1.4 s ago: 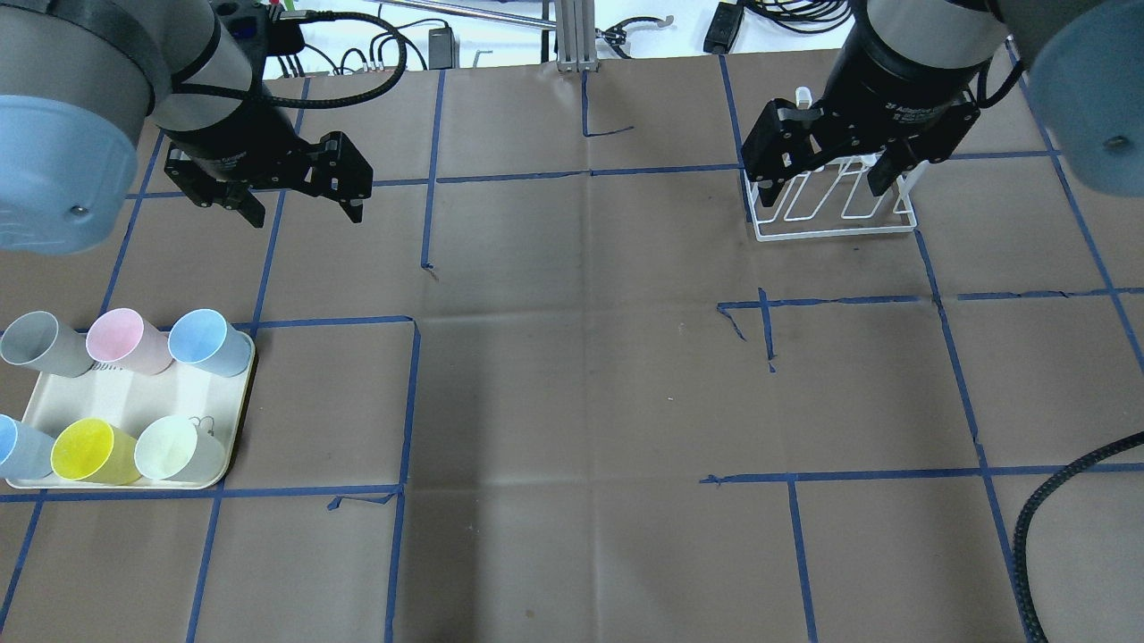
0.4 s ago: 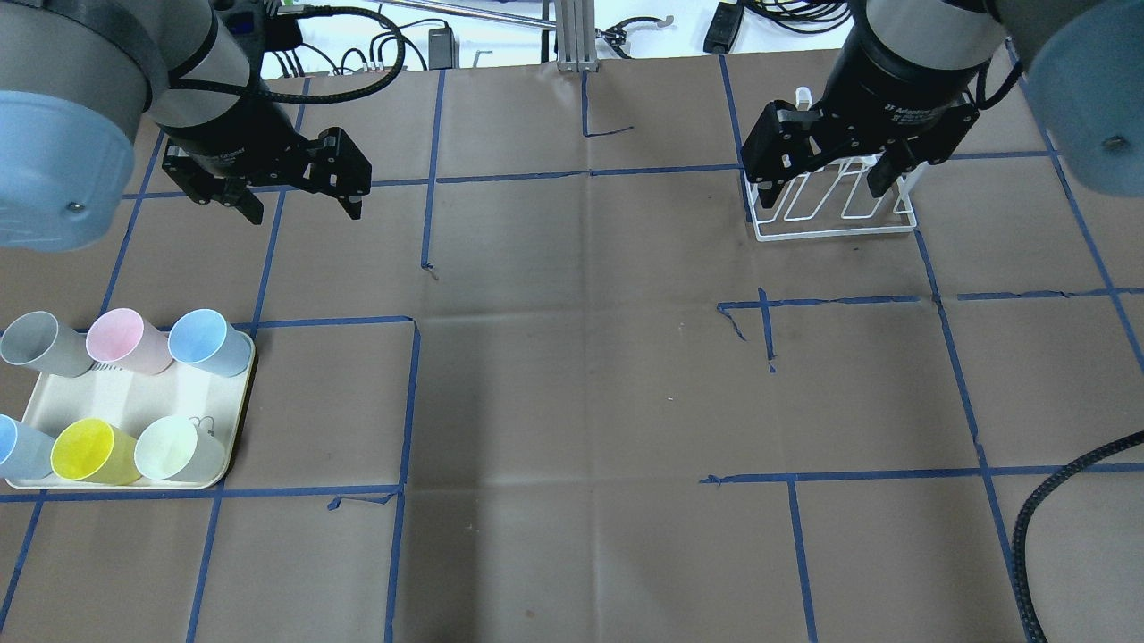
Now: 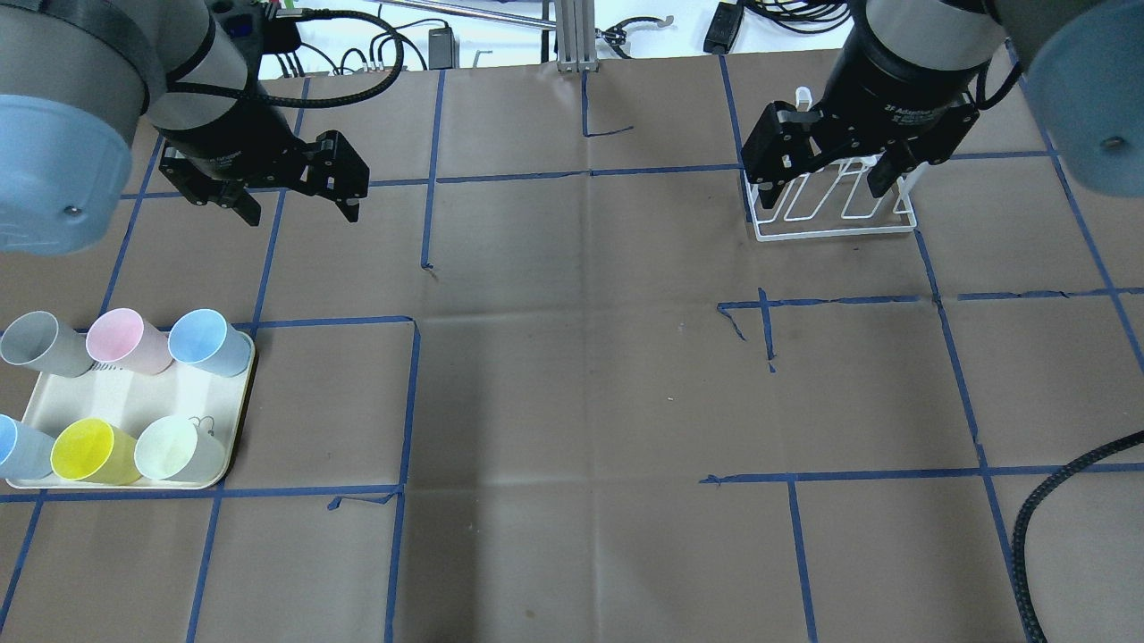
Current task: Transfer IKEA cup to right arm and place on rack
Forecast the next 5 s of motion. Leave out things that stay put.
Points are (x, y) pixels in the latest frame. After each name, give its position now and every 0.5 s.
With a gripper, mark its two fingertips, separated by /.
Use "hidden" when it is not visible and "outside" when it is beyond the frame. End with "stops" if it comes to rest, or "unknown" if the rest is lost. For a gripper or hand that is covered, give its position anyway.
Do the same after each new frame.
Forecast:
light blue cup: (211, 343) (211, 343) (211, 343) (211, 343) (211, 343) (211, 343) (211, 343) (211, 343) (210, 346) (182, 327) (114, 271)
robot's left gripper: (262, 219)/(351, 215) (203, 215)/(290, 215) (135, 223)/(220, 223) (152, 230)/(230, 230) (170, 291)/(239, 286) (203, 334)/(267, 330) (207, 350)/(270, 346) (204, 344)/(259, 341) (220, 341)/(237, 340) (195, 327)/(196, 327) (127, 252)/(128, 252)
robot's right gripper: (767, 201)/(866, 191) (767, 200)/(866, 191) (767, 200)/(866, 191) (767, 200)/(866, 191) (767, 201)/(866, 191) (767, 201)/(865, 192) (766, 201)/(865, 191) (766, 202)/(865, 193) (766, 203)/(864, 194) (765, 202)/(864, 194) (709, 177)/(799, 182)

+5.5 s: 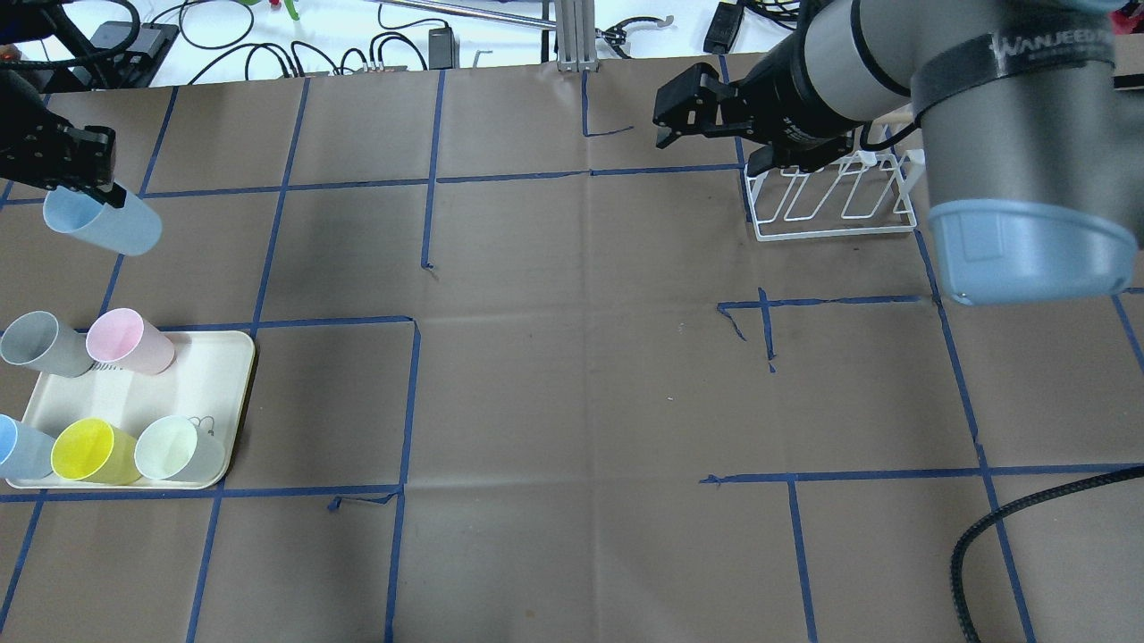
light blue cup: (102, 218) (216, 111) (282, 72) (358, 60) (447, 89) (500, 102) (526, 109) (544, 115) (562, 121) stops
robot's left gripper: (138, 177)/(140, 177) (219, 97)/(220, 96) (296, 51)/(297, 51) (361, 57)/(362, 57) (443, 109)/(444, 110) (501, 127)/(502, 128) (539, 142)/(540, 142) (551, 148)/(552, 149) stops
robot's right gripper: (642, 105)/(717, 151) (628, 55)/(677, 132) (637, 82)/(663, 167) (660, 99)/(679, 182) (669, 105)/(687, 187) (686, 91)/(695, 177) (695, 92)/(699, 176) (652, 113)/(662, 193) (607, 103)/(623, 181) (590, 83)/(606, 161) (564, 73)/(582, 150)

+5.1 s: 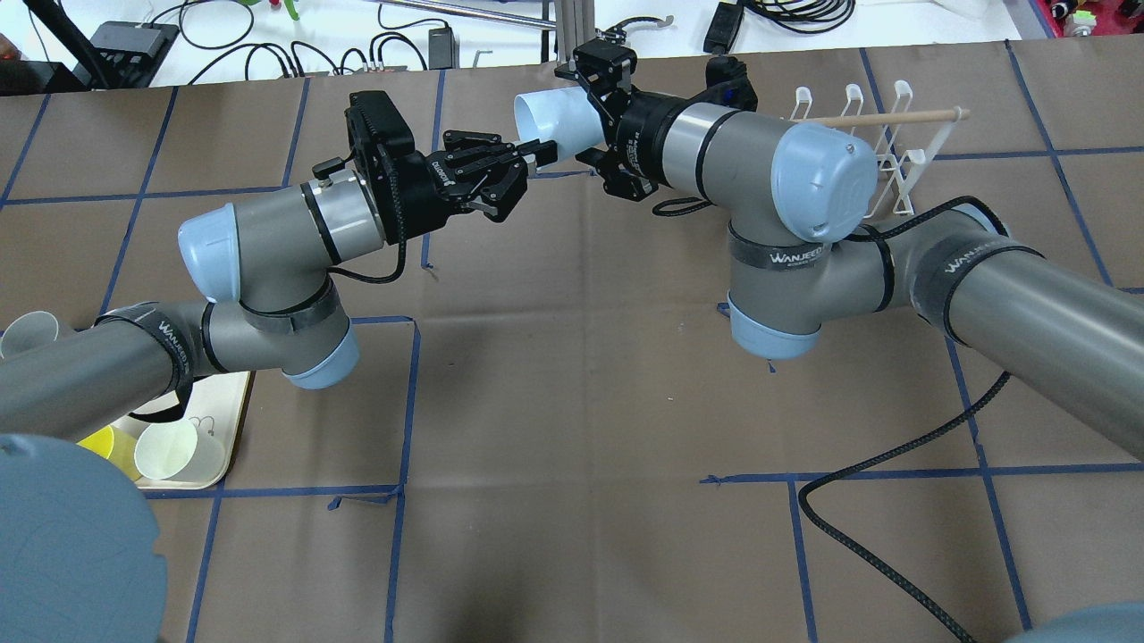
light blue cup: (563, 121) (563, 121) (563, 121) (563, 121) (563, 121) (561, 120) (566, 113) (602, 82) (711, 35) (781, 12) (823, 17)
robot's left gripper: (554, 147)/(555, 148) (554, 147)/(555, 148) (554, 147)/(555, 148) (554, 147)/(555, 148) (554, 147)/(555, 147) (551, 141)/(558, 148) (524, 123)/(556, 153) (450, 99)/(490, 133) (376, 76)/(419, 98) (351, 56)/(408, 55) (362, 82)/(430, 76)
robot's right gripper: (562, 72)/(579, 149) (558, 69)/(576, 145) (559, 72)/(577, 148) (559, 76)/(575, 144) (557, 82)/(570, 136) (556, 82)/(569, 136) (556, 81)/(569, 134) (600, 40)/(611, 95) outside/(735, 24) outside outside

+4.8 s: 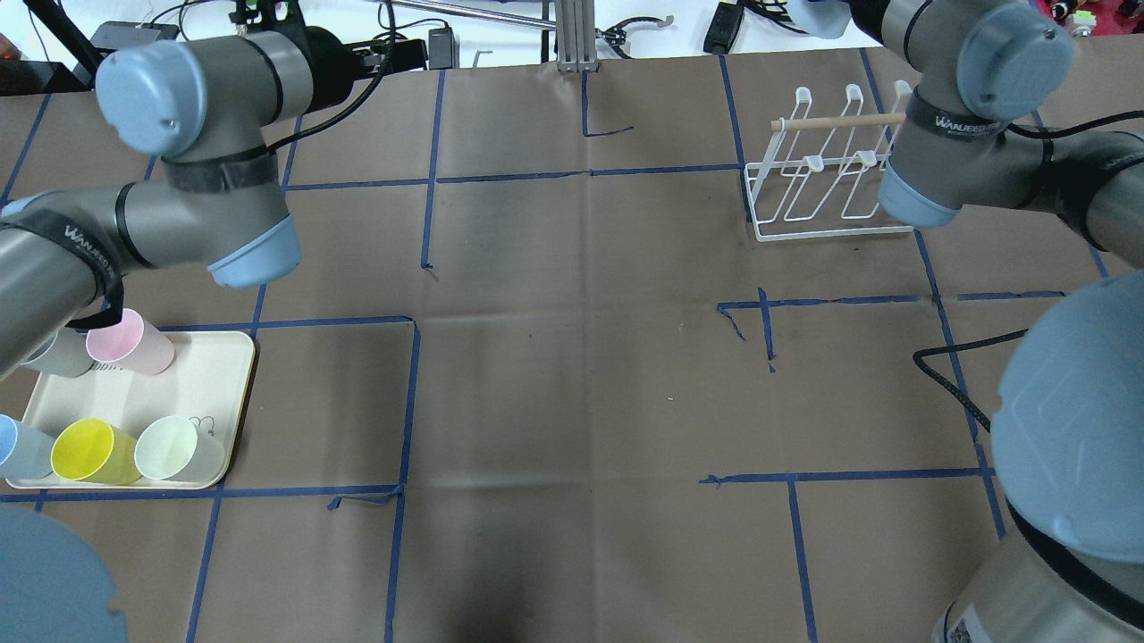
light blue cup: (819, 9) (827, 26) (825, 43) (814, 60) (803, 77) (797, 96) (794, 114) (794, 114) hidden hidden hidden
robot's left gripper: (360, 58)/(423, 51) (342, 130)/(416, 126) (296, 200)/(381, 195) (280, 194)/(368, 190) (230, 206)/(316, 203) (176, 263)/(259, 258) (118, 342)/(198, 336) (119, 382)/(194, 375) (153, 414)/(225, 409) (168, 431)/(237, 428) (171, 439)/(238, 437)
robot's right gripper: outside outside (795, 12)/(843, 1) (781, 37)/(827, 27) (773, 66)/(818, 56) (762, 68)/(823, 54) (739, 30)/(802, 11) outside outside/(665, 41) outside/(657, 59) outside/(652, 57)

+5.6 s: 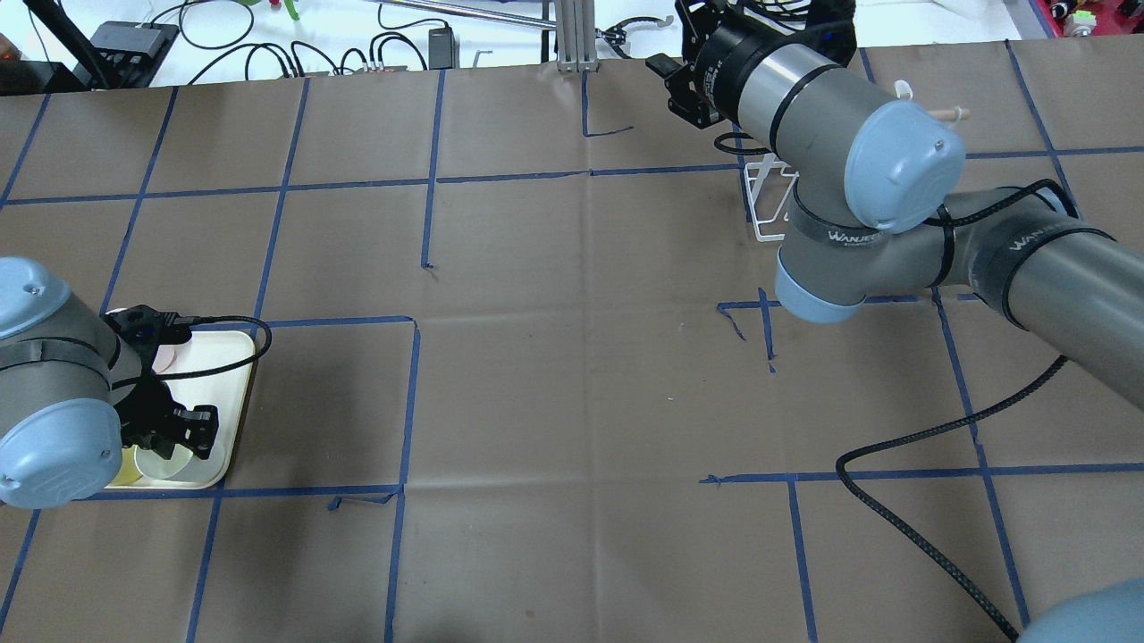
off-white cup: (177, 450) (149, 402) (121, 349) (94, 285) (148, 197) (218, 104) (298, 63) (380, 34) (458, 36) (502, 73) (539, 87)
robot's left gripper: (177, 452)/(200, 451) (188, 427)/(190, 427) (132, 344)/(133, 344) (98, 274)/(99, 273) (169, 184)/(171, 184) (233, 75)/(234, 75) (288, 28)/(288, 28) (368, 32)/(368, 32) (447, 60)/(448, 60) (495, 109)/(496, 110) (529, 116)/(530, 118)
robot's right gripper: outside/(655, 56) outside/(657, 69) outside/(661, 81) (676, 19)/(674, 99) (707, 18)/(700, 104) (708, 37)/(700, 124) (680, 52)/(676, 138) (674, 52)/(670, 139) (676, 51)/(672, 138) (670, 53)/(667, 139) (639, 48)/(643, 130)

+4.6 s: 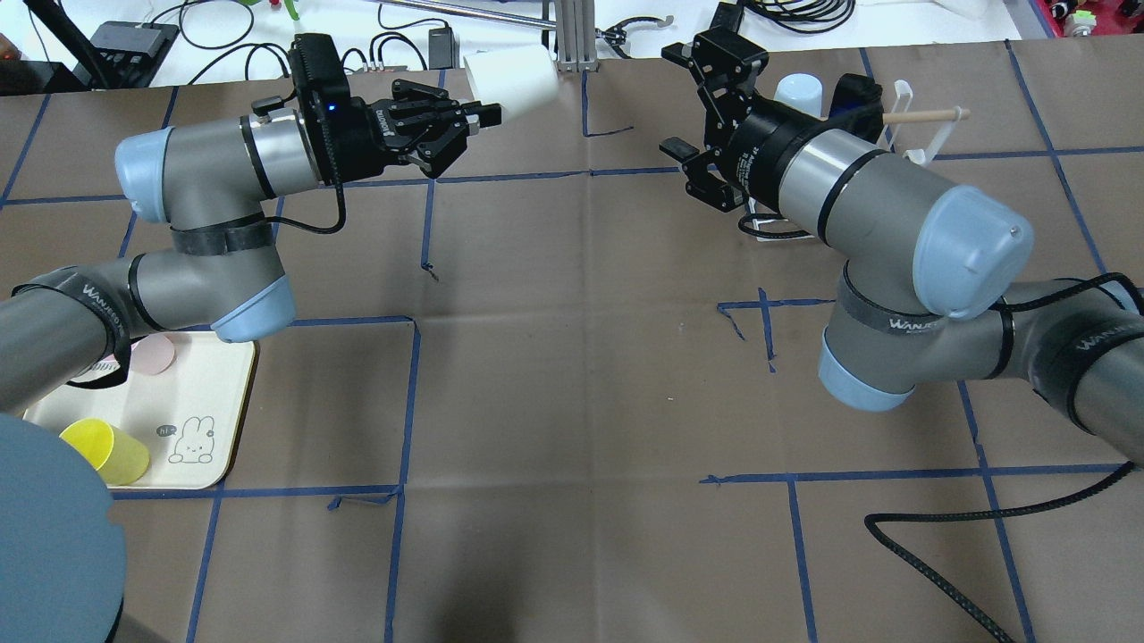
off-white cup: (511, 82) (543, 88) stops
robot's left gripper: (510, 113)/(510, 114) (530, 117)/(531, 118) (531, 116)/(532, 117) (531, 116)/(532, 118) (531, 117)/(532, 118) (531, 116)/(532, 117) (531, 115)/(531, 116) (530, 114)/(531, 115) (523, 101)/(533, 116) (503, 87)/(526, 122) (408, 61)/(441, 102)
robot's right gripper: (665, 51)/(663, 136) (632, 51)/(638, 132) (599, 66)/(609, 147) (567, 51)/(578, 133) (556, 41)/(567, 122) (552, 31)/(563, 112) (543, 37)/(555, 116) (539, 45)/(549, 108) stops

